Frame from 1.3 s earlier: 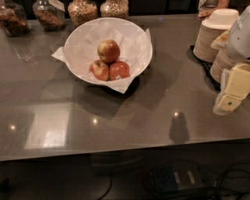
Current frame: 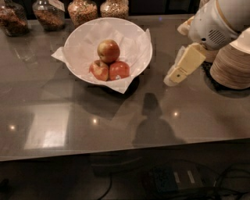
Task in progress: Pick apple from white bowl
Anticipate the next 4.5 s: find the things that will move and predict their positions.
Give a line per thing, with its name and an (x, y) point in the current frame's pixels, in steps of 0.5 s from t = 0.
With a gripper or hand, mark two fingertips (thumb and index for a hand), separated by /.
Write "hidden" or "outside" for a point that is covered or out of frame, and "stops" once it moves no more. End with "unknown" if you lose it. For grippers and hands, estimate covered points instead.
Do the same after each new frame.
robot gripper: (168, 83)/(179, 30) (140, 69)/(156, 25) (116, 62)/(137, 24) (100, 61)/(122, 28) (97, 64)/(116, 32) (98, 66)/(115, 36) (100, 66)/(113, 39) (101, 65)/(111, 42) (103, 63)/(111, 43) (104, 61)/(111, 43)
human hand: outside outside outside (202, 12)/(198, 16) outside (207, 9)/(203, 13) (206, 9)/(203, 13) (206, 9)/(202, 13) outside outside

